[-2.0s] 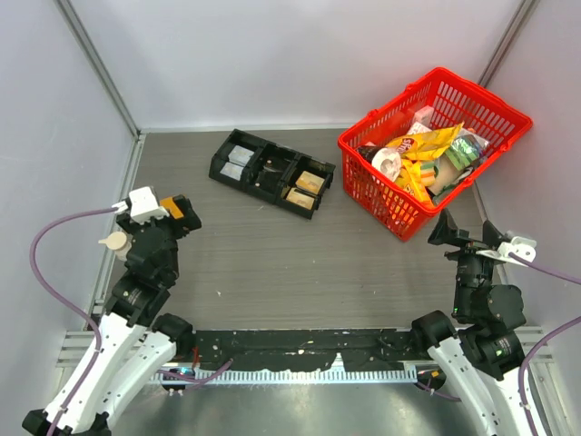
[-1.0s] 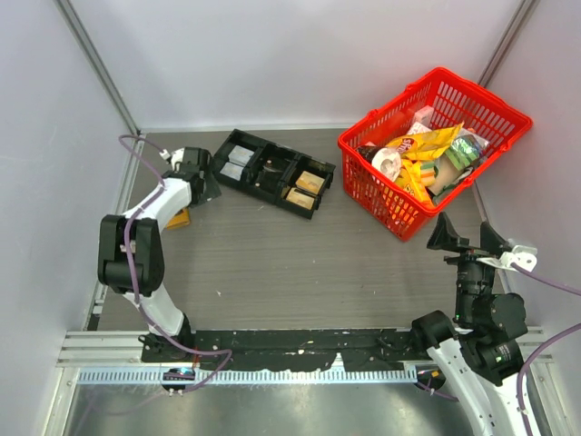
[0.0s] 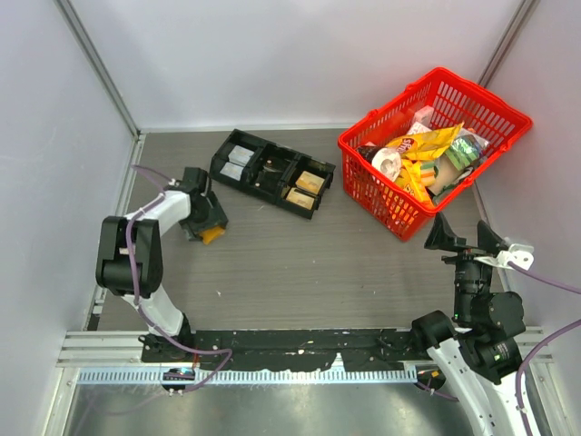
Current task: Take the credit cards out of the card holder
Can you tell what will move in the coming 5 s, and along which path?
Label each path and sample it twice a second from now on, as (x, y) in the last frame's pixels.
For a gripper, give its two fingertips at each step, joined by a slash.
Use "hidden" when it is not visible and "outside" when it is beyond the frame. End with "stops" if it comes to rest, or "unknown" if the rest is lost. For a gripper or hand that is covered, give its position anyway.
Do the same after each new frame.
orange card holder: (206, 227) (267, 249) (275, 249) (278, 250) (276, 253) (276, 253) (277, 253) (276, 255) (273, 256) (272, 261) (272, 261)
robot's left gripper: (203, 239)/(224, 228) (258, 259)/(282, 250) (249, 244)/(275, 235) (253, 262)/(276, 257) (251, 263)/(268, 260) (254, 254)/(271, 249) (262, 262)/(271, 258) (266, 268)/(270, 266) (264, 268)/(268, 266) (260, 259)/(270, 257) (263, 261)/(271, 260)
robot's right gripper: (440, 211)/(479, 218) (434, 210)/(473, 216) (395, 199)/(432, 196) (345, 218)/(374, 212) (301, 241)/(326, 234) (297, 247)/(315, 247) (286, 258)/(301, 260) (279, 256)/(292, 258) (284, 256)/(285, 256) stops

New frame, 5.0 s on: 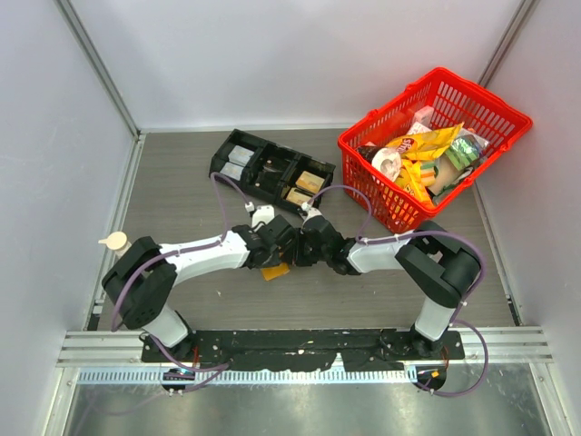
robot's left gripper: (263, 261)/(272, 261) (266, 260)/(268, 260) (252, 262)/(252, 262) (253, 273)/(253, 273) (253, 274)/(253, 274) (253, 274)/(253, 274) (250, 279)/(251, 279) (249, 282)/(249, 282) (248, 270)/(248, 270) stops
robot's right gripper: (283, 260)/(283, 260) (283, 260)/(283, 260) (284, 260)/(284, 260) (279, 261)/(303, 256) (271, 274)/(295, 258) (273, 279)/(295, 261) (281, 264)/(299, 251) (307, 254)/(315, 250) (308, 264)/(323, 258) (261, 256)/(285, 240) (260, 275)/(281, 257)

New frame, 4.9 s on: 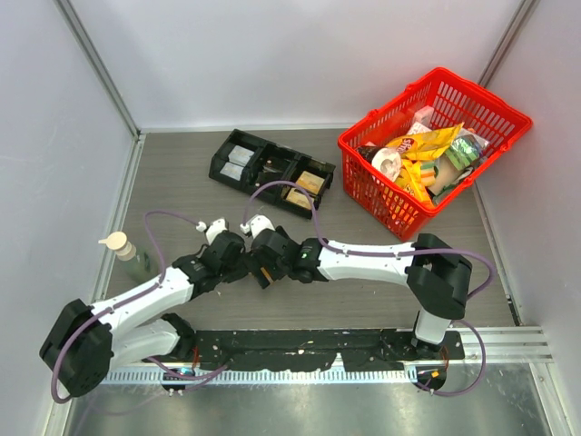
orange card holder: (272, 261) (270, 259) (270, 254) (284, 260) (278, 269) (284, 267) (287, 267) (290, 266) stops
robot's left gripper: (247, 268)/(247, 268) (248, 268)/(248, 268) (247, 262)/(247, 262) (248, 261)/(248, 261) (227, 279)/(242, 272) (246, 255)/(264, 246) (262, 270)/(278, 261) (281, 252)/(294, 246) (287, 259)/(301, 253) (287, 265)/(299, 261) (277, 269)/(290, 263)
robot's right gripper: (260, 274)/(281, 255) (264, 271)/(282, 257) (284, 245)/(286, 245) (299, 262)/(300, 262) (301, 264)/(302, 264) (303, 260)/(304, 260) (306, 259)/(307, 259) (308, 258)/(309, 258) stops

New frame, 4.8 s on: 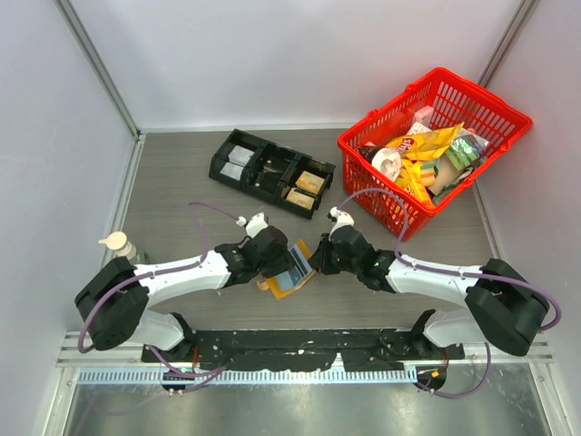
robot's left gripper: (284, 267)/(294, 262) (272, 272)/(287, 266) (271, 275)/(286, 269) (273, 274)/(287, 268) (268, 272)/(285, 264) (272, 271)/(286, 263) (274, 270)/(286, 262) (267, 263)/(280, 254) stops
robot's right gripper: (310, 261)/(311, 261) (310, 261)/(311, 261) (311, 256)/(326, 254) (301, 258)/(304, 256) (294, 271)/(295, 271) stops

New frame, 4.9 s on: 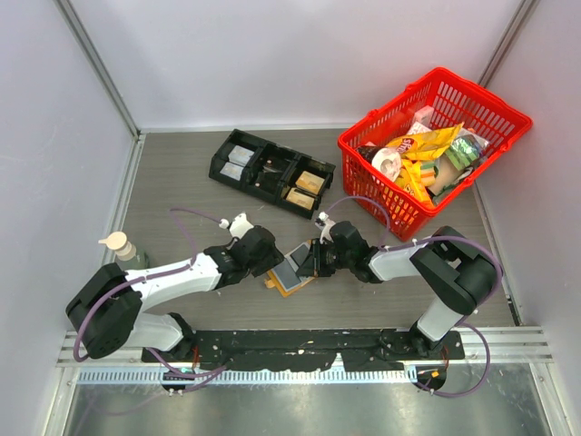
robot's left gripper: (270, 263)/(282, 255) (269, 263)/(281, 256) (268, 265)/(280, 258) (278, 261)/(286, 256) (288, 257)/(294, 254) (305, 249)/(313, 245) (299, 241)/(312, 235) (296, 254)/(304, 250) (296, 266)/(303, 261) (301, 264)/(306, 260) (302, 264)/(305, 262)
robot's right gripper: (297, 273)/(298, 273) (297, 273)/(298, 273) (297, 273)/(298, 273) (297, 273)/(298, 273) (303, 269)/(306, 269) (320, 254)/(323, 253) (318, 260)/(322, 259) (312, 255)/(314, 255) (314, 260)/(316, 260) stops

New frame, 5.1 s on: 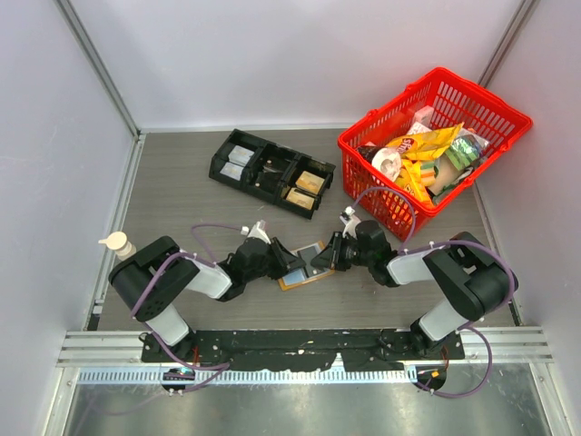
robot's right gripper: (313, 261)/(314, 261) (323, 260)/(324, 261) (325, 259)/(327, 259) (325, 260)/(326, 260) (325, 260)/(326, 260) (326, 260)/(327, 260) (329, 263)/(331, 263) (318, 249)/(320, 249) (319, 260)/(320, 260) stops

